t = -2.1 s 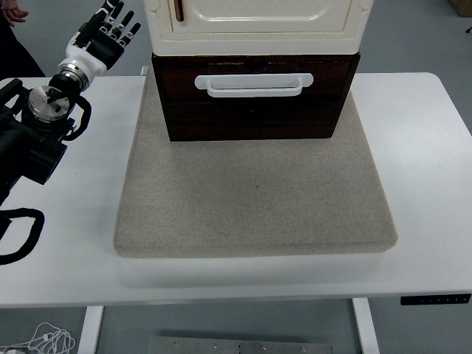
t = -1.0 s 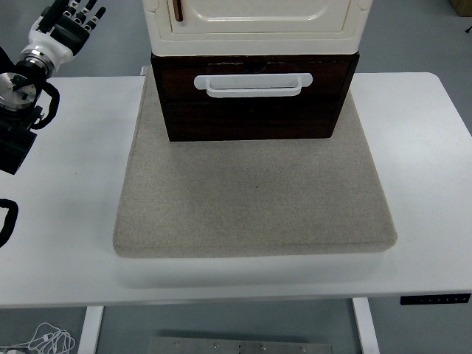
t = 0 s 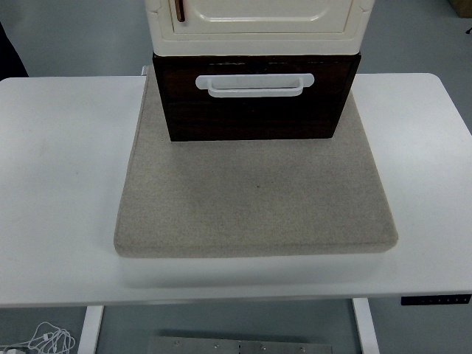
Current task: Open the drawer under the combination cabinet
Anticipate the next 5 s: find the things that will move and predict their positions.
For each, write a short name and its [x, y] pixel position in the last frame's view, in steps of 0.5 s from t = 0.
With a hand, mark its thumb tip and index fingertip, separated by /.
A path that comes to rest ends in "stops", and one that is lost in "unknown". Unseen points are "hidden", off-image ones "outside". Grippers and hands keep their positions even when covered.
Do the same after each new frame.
black and white robot hand: outside outside outside [277, 30]/[293, 10] [228, 117]/[231, 63] [235, 135]/[231, 83] [229, 126]/[225, 76] [232, 120]/[228, 70] [234, 122]/[230, 72] [235, 126]/[230, 80] [233, 132]/[229, 88]

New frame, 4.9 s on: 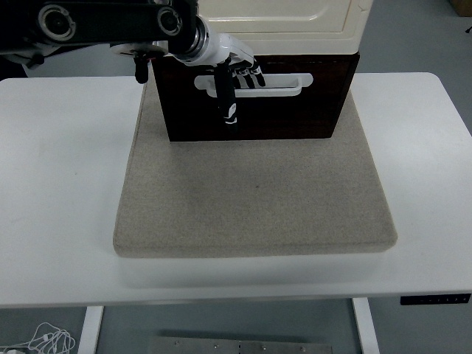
dark wooden drawer with white handle: [254, 83] [254, 83] [255, 86] [255, 88] [255, 92] [255, 94] stops
black and white robot hand: [233, 132]/[229, 88] [231, 131]/[228, 88] [229, 136]/[228, 91] [225, 140]/[225, 97] [221, 144]/[224, 104] [219, 148]/[223, 109] [219, 152]/[225, 113] [219, 156]/[228, 113] [237, 145]/[246, 97] [287, 75]/[298, 27] outside

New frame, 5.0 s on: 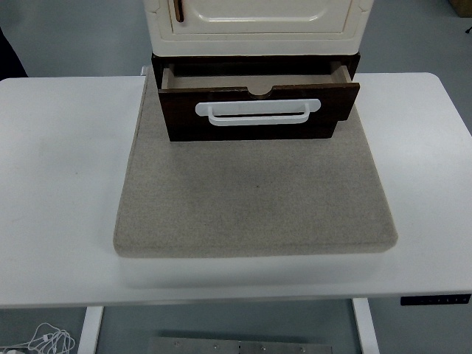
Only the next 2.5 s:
black and white robot hand: outside outside outside outside [56, 0]/[71, 0] [88, 0]/[101, 0]

